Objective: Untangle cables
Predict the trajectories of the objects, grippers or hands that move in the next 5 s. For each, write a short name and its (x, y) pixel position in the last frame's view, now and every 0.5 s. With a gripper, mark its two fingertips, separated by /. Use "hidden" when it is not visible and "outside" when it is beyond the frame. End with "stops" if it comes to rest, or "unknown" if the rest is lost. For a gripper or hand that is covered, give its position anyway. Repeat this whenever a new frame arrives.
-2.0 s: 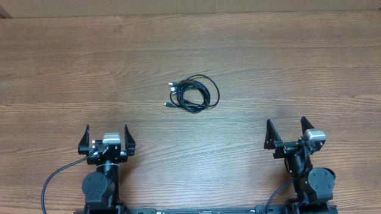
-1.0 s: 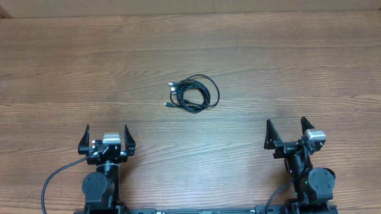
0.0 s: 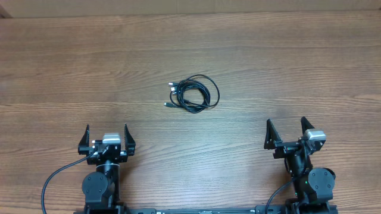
robot's left gripper: (90, 126)/(124, 126) (92, 126)/(126, 126) (97, 129)/(130, 127) (99, 129)/(132, 127) (109, 133)/(140, 131) (118, 121)/(146, 116) (153, 79)/(176, 81) (169, 91)/(188, 92) (178, 98)/(190, 98) (177, 99)/(186, 99) (177, 99)/(184, 99)
robot's right gripper: (270, 121)/(300, 118) (270, 121)/(300, 118) (270, 123)/(300, 121) (272, 118)/(302, 121) (271, 104)/(302, 109) (263, 97)/(292, 101) stops

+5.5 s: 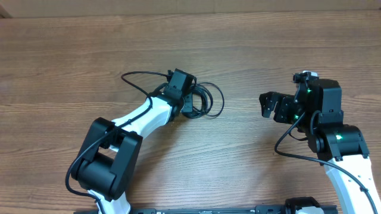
black cable with silver plug: (200, 100) (195, 111) (193, 115) (192, 116) (190, 115) (189, 112) (187, 113) (184, 116) stops
thin black cable: (194, 102) (188, 112) (186, 117) (186, 118) (185, 117) (183, 115) (180, 116) (176, 121) stops
black USB cable: (194, 100) (188, 111) (186, 116) (186, 117) (185, 116) (183, 114) (181, 115) (177, 119) stops
robot's left gripper: (180, 100)/(180, 100) (181, 103)/(181, 103) (175, 114)/(175, 114) (172, 113)/(172, 113) (173, 112)/(173, 112) (184, 106)/(184, 106) (190, 103)/(190, 103) (197, 98)/(197, 98) (191, 102)/(191, 102) (145, 116)/(170, 109) (153, 113)/(173, 111)
robot's right gripper: (261, 98)/(290, 102) (236, 101)/(256, 101) (206, 110)/(221, 107) (197, 112)/(210, 111) (198, 111)/(211, 113) (198, 112)/(211, 113) (200, 114)/(210, 115) (189, 119)/(200, 121) (200, 121)/(200, 121) (193, 119)/(209, 120) (193, 122)/(209, 123)

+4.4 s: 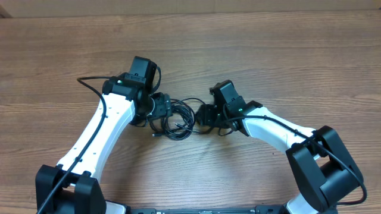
black cable with silver plug: (183, 119) (183, 119) (183, 118) (185, 117) (190, 112) (191, 111) (197, 103) (198, 102) (204, 108) (179, 106) (182, 98)
thin black cable: (176, 122) (176, 122) (175, 120) (178, 119) (184, 114) (184, 115) (190, 109) (190, 106) (193, 109) (168, 115) (175, 107)
black USB cable: (177, 121) (177, 121) (177, 119) (179, 118) (185, 113) (186, 114) (191, 108) (191, 105) (193, 108) (168, 101) (177, 94)
robot's left gripper: (146, 117)/(169, 111) (153, 112)/(173, 109) (163, 113)/(168, 114) (166, 120)/(166, 120) (182, 108)/(182, 108) (182, 114)/(182, 114) (179, 109)/(179, 109) (176, 108)/(176, 108) (173, 105)/(173, 105) (153, 81)/(153, 81) (172, 76)/(172, 76)
robot's right gripper: (196, 118)/(210, 119) (193, 122)/(209, 123) (194, 122)/(210, 122) (194, 122)/(210, 122) (193, 121)/(210, 121) (201, 120)/(201, 120) (211, 107)/(211, 107) (208, 109)/(208, 109) (228, 106)/(228, 106) (262, 107)/(263, 107) (256, 103)/(262, 105)

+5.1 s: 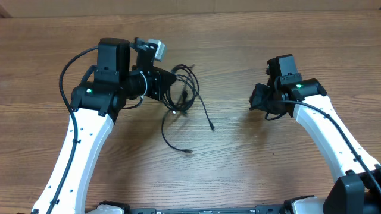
black cable with silver plug: (185, 96) (190, 110) (195, 124) (194, 124) (190, 114) (184, 103) (176, 96) (172, 94) (175, 94) (183, 95) (191, 96)
thin black cable: (178, 105) (181, 112) (183, 118) (182, 112) (180, 86) (174, 68) (163, 70) (162, 70) (161, 74) (160, 80) (160, 86)
black USB cable: (180, 93) (184, 107) (188, 122) (189, 123) (184, 113) (172, 100) (165, 97) (162, 96) (164, 97) (169, 99) (175, 101)
robot's left gripper: (177, 78)/(177, 78) (144, 85)/(160, 87) (160, 103)/(174, 103) (169, 105)/(169, 105) (173, 39)/(173, 39) (165, 10)/(165, 10) (153, 9)/(153, 9) (154, 16)/(154, 16) (152, 20)/(152, 20) (148, 22)/(148, 22) (127, 46)/(127, 46)
robot's right gripper: (250, 100)/(260, 102) (238, 97)/(254, 101) (232, 102)/(250, 106) (233, 102)/(251, 106) (224, 99)/(246, 103) (222, 97)/(243, 101) (214, 97)/(234, 98) (193, 97)/(209, 94) (193, 90)/(202, 90) (191, 94)/(200, 95) (219, 96)/(219, 97)

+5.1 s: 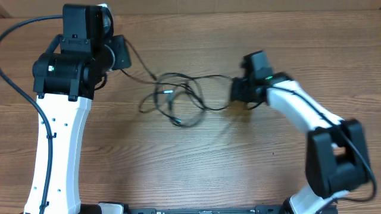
black cable with silver plug: (192, 96) (258, 63) (254, 50) (252, 58) (251, 59) (250, 65) (241, 67) (239, 68) (240, 68) (241, 69) (235, 58)
thin black cable: (160, 87) (174, 73) (144, 73) (138, 83) (142, 88) (163, 100) (170, 104) (170, 105) (171, 105) (172, 105) (156, 105)
black USB cable: (176, 102) (225, 86) (199, 83) (191, 89) (190, 89) (192, 93) (194, 93) (194, 93) (196, 95) (199, 98) (167, 80)
robot's left gripper: (116, 50)/(116, 50) (74, 50)/(74, 50) (33, 63)/(33, 63) (19, 72)/(19, 72) (22, 69)/(22, 69) (82, 50)/(105, 42) (145, 54)/(167, 55) (187, 68)/(210, 79) (186, 64)/(208, 79) (187, 79)/(196, 86) (158, 81)/(158, 81)
robot's right gripper: (236, 92)/(236, 92) (296, 43)/(296, 43) (333, 18)/(333, 18) (336, 19)/(336, 19) (330, 20)/(330, 20) (290, 28)/(290, 28) (275, 31)/(275, 31) (275, 31)/(275, 31) (275, 31)/(275, 31) (275, 31)/(275, 31) (296, 31)/(296, 31)

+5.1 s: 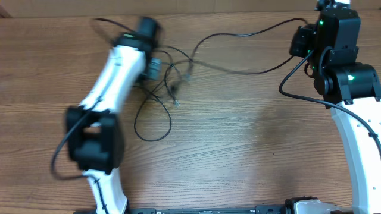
black cable with silver plug: (233, 55) (238, 61) (272, 49) (329, 54) (364, 67) (357, 81) (354, 92) stops
thin black cable: (152, 105) (149, 106) (154, 107) (162, 101) (169, 97) (172, 99) (173, 99) (173, 99) (175, 100) (179, 100) (183, 101)
black USB cable: (158, 75) (139, 79) (130, 84) (144, 80) (158, 78) (165, 83) (167, 84) (167, 84) (173, 83) (177, 85) (167, 95)
robot's left gripper: (143, 75)/(143, 75) (120, 80)/(120, 80) (102, 89)/(102, 89) (112, 87)/(112, 87) (155, 85)/(155, 85) (152, 87)/(153, 87) (152, 87)/(153, 87) (152, 87)/(153, 87) (157, 83)/(157, 83) (148, 75)/(172, 81) (119, 79)/(149, 78)
robot's right gripper: (307, 31)/(307, 31) (337, 29)/(337, 29) outside outside (373, 20)/(373, 20) outside outside (375, 58)/outside (316, 47)/(335, 63) (247, 65)/(271, 68) (224, 77)/(248, 75)

